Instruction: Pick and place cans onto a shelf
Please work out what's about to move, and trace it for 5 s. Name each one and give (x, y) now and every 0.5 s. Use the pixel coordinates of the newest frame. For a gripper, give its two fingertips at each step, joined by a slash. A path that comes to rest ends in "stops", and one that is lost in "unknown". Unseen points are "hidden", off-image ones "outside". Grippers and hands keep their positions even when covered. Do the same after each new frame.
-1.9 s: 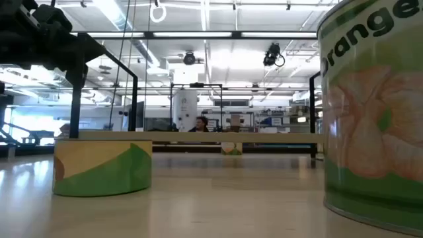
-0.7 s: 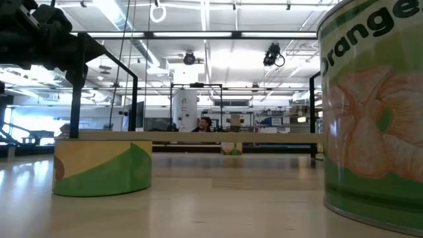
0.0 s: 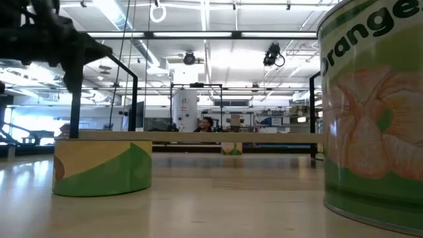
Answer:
red tomato can: hidden hidden hidden hidden hidden hidden hidden (93, 129) (135, 72) (171, 67) (165, 96)
robot's left gripper: (113, 51)/(113, 49) (116, 23)/(117, 22) (95, 84)/(98, 83) (91, 111)/(96, 107) (98, 111)/(93, 109) (98, 123)/(92, 119) (99, 133)/(96, 132) (94, 128)/(94, 128) (131, 62)/(131, 62) (179, 51)/(179, 51) (165, 97)/(165, 97)
robot's right gripper: (339, 53)/(337, 54) (338, 52)/(337, 53) (339, 52)/(337, 53) (339, 52)/(337, 53) (338, 52)/(337, 53) (338, 52)/(337, 53) (338, 52)/(337, 53) (338, 52)/(337, 53) (338, 49)/(337, 50) outside (329, 33)/(329, 34)

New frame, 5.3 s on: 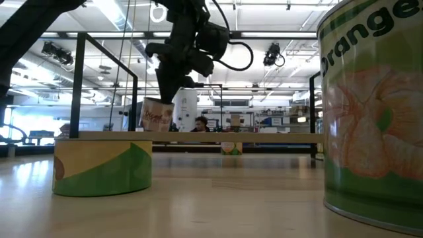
green sliced peaches can: (231, 145) (231, 145) (231, 145) (231, 145) (231, 145) (231, 145) (231, 145) (231, 145) (231, 145) (231, 144) (223, 128)
robot's left gripper: (164, 105)/(164, 105) (167, 105)/(165, 103) (165, 101)/(160, 97) (160, 67)/(161, 61) outside outside outside outside outside outside (116, 6)/(115, 2)
robot's right gripper: (334, 24)/(333, 25) (332, 33)/(332, 34) (328, 38)/(329, 44) (322, 28)/(322, 34) outside/(293, 7) (248, 16)/(253, 23) (217, 72)/(227, 74) (221, 118)/(229, 117) (220, 132)/(226, 130) (223, 143)/(229, 139) (222, 142)/(225, 139)

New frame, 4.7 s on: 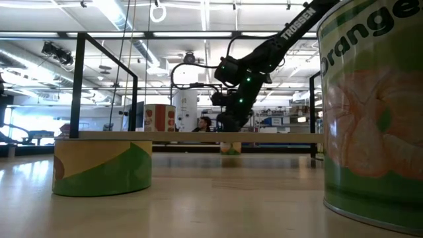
green sliced peaches can: (231, 144) (215, 114) (200, 85) (179, 69) (142, 91) (145, 97) (138, 103) (142, 108) (146, 114) (146, 114) (141, 113)
robot's left gripper: outside (115, 10)/(114, 7) (112, 13)/(112, 12) (113, 6)/(113, 2) outside outside outside outside outside outside outside
robot's right gripper: (222, 142)/(226, 139) (223, 141)/(225, 139) (208, 83)/(209, 83) (170, 46)/(170, 46) (138, 70)/(138, 70) (138, 75)/(139, 75) (133, 82)/(135, 83) (136, 85)/(138, 87) (130, 71)/(135, 74) (171, 91)/(176, 91) (163, 100)/(169, 103)

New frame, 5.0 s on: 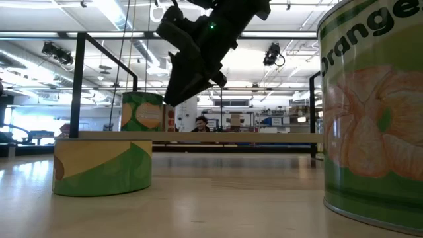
short yellow and green can: (102, 167) (102, 167) (103, 167) (106, 167) (108, 167) (129, 109) (175, 55) (201, 57) (209, 78) (216, 99) (221, 88)
robot's right gripper: (164, 101)/(170, 103) (169, 86)/(173, 89) (124, 10)/(129, 33) (54, 101)/(76, 113) (111, 161)/(109, 153) (122, 136)/(122, 136) (174, 2)/(174, 3) (204, 72)/(204, 73) (205, 74)/(205, 74) (213, 95)/(213, 95) (214, 75)/(214, 75)

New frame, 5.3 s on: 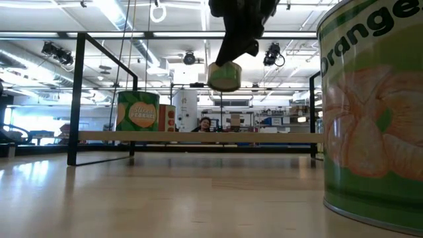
short yellow and green can: (224, 77) (223, 75) (218, 90) (208, 122) (203, 126) stops
robot's right gripper: (217, 64)/(217, 64) (217, 64)/(217, 64) (214, 78)/(213, 78) (200, 113)/(200, 113) (198, 122)/(198, 122) (200, 91)/(199, 92) (234, 34)/(233, 36) (246, 8)/(245, 11) (249, 5)/(246, 9) (248, 10)/(246, 14) (248, 11)/(246, 15)

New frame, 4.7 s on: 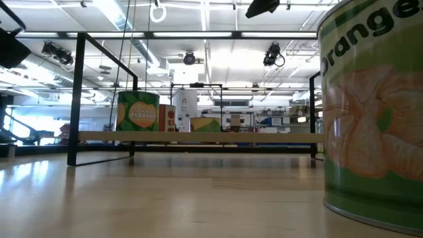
teal tuna fish can: hidden hidden hidden hidden hidden hidden (185, 56) (201, 111) (202, 121) (200, 121) (197, 121)
robot's left gripper: outside outside outside outside outside outside (179, 39)/(178, 39) (197, 116)/(196, 116) (200, 118)/(198, 120) (194, 118)/(190, 118) (198, 101)/(193, 97)
robot's right gripper: (248, 11)/(246, 15) (249, 13)/(247, 17) (254, 7)/(251, 12) outside outside outside outside outside outside outside outside

